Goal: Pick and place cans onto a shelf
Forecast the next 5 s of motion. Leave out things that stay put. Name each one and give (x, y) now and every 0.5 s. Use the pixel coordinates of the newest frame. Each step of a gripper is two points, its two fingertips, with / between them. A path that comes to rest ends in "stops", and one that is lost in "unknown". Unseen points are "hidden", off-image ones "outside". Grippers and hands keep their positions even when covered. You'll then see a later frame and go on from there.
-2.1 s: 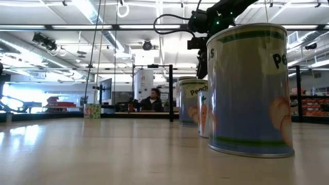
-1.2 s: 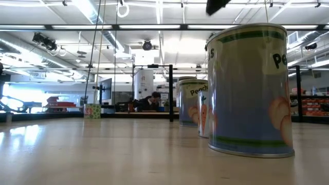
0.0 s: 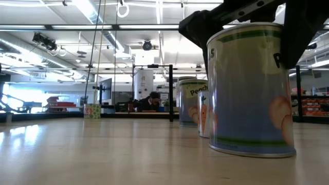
tall peaches can: (251, 90) (229, 33) (221, 48) (214, 75) (209, 90) (207, 95) stops
tall peaches can: (194, 103) (194, 103) (194, 103) (194, 103) (194, 103) (194, 103) (194, 103) (194, 103) (194, 103) (201, 87) (208, 71)
robot's left gripper: outside outside outside (136, 7)/outside (144, 25)/(150, 12) (140, 18)/(145, 3) (123, 6)/outside (103, 21)/(98, 1) (101, 31)/(96, 12) (99, 31)/(94, 12) (109, 7)/outside
robot's right gripper: (286, 67)/(216, 83) outside/(210, 13) (223, 41)/(224, 45) (212, 72)/(215, 75) (205, 87)/(206, 89) (204, 82)/(206, 84) (192, 42)/(193, 48) (197, 62)/(190, 71) (196, 77)/(188, 83) (195, 96)/(186, 101) (204, 73)/(198, 80)

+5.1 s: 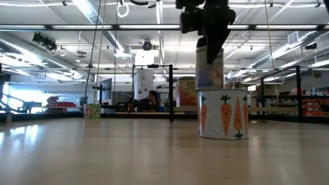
tall peaches can: (210, 68) (214, 74) (210, 87) (211, 92) stops
white carrot can: (223, 114) (223, 114) (223, 114) (223, 114) (223, 114) (223, 114) (219, 113) (213, 114) (221, 69) (228, 59) (227, 79)
robot's left gripper: outside outside outside outside outside outside outside outside outside (114, 3)/outside (111, 19)/(119, 16)
robot's right gripper: (209, 65)/(205, 71) (209, 73)/(213, 75) (206, 84)/(211, 85) (206, 81)/(211, 82) (206, 35)/(204, 45) (238, 57)/(207, 71) (241, 92)/(199, 101) (240, 103)/(198, 108) (234, 65)/(213, 74) (223, 52)/(228, 53) (218, 78)/(225, 78)

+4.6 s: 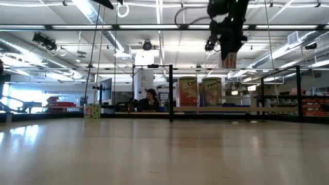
white carrot can: (229, 59) (227, 84) (231, 99) stops
robot's left gripper: (114, 9)/(123, 3) (108, 16)/(117, 14) (112, 12)/(120, 9) (112, 12)/(120, 9) (117, 11)/(123, 4) outside outside (105, 4)/outside (106, 6)/outside (104, 7)/outside (98, 9)/outside
robot's right gripper: (223, 59)/(229, 60) (220, 83)/(227, 83) (224, 97)/(234, 98) (220, 98)/(233, 98) (220, 63)/(232, 66) (273, 30)/(270, 40) outside outside outside outside (324, 81)/(304, 84)

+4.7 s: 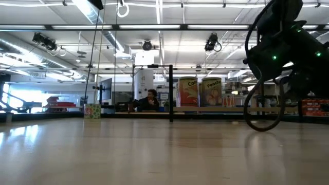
green can with oranges: hidden hidden hidden (242, 96) (238, 99) (238, 99) (232, 98) (231, 99) (234, 99) stops
robot's left gripper: (101, 9)/outside (98, 3)/outside (92, 3)/outside (92, 3)/outside outside outside (107, 3)/outside (110, 3)/outside (110, 3)/outside (112, 2)/outside outside
robot's right gripper: outside (281, 80)/(265, 79) (259, 93)/(246, 91) (255, 98)/(243, 94) (246, 90)/(237, 86) (252, 81)/(248, 78) (246, 93)/(244, 89) (230, 82)/(231, 81) (237, 94)/(237, 91) (231, 77)/(232, 75) (265, 22)/(259, 34)

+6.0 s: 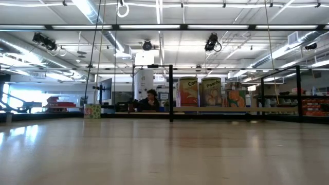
small pink can: hidden hidden hidden hidden hidden (260, 96) (254, 100) (252, 100) stops
robot's left gripper: outside outside outside outside outside outside outside outside outside (120, 18)/(129, 12) (96, 56)/(111, 58)
robot's right gripper: outside outside outside (314, 58)/(297, 63) (266, 84)/(259, 81) (259, 97)/(258, 95) (249, 101)/(254, 100) (244, 101)/(252, 99) (242, 98)/(250, 96) (229, 61)/(236, 62) (231, 14)/(234, 24)

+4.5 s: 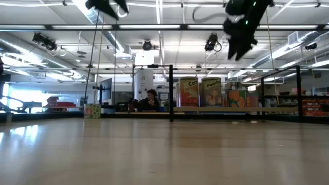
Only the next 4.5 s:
green peas can: (92, 111) (92, 111) (92, 111) (92, 111) (99, 111) (112, 112) (128, 112) (154, 112) (170, 113) (172, 113)
robot's left gripper: (120, 18)/(129, 12) (96, 56)/(111, 58) (94, 92)/(96, 93) (94, 105)/(94, 105) (104, 104)/(104, 104) (116, 88)/(116, 88) (109, 101)/(109, 101) (124, 111)/(124, 111) (148, 70)/(149, 70) (106, 26)/(107, 24)
robot's right gripper: (229, 61)/(236, 62) (231, 14)/(234, 24) (230, 9)/(232, 21) (230, 10)/(232, 22) (230, 10)/(233, 22) outside/(247, 16) outside/(250, 10) outside/(230, 14) (222, 8)/(208, 21) (185, 61)/(174, 70)

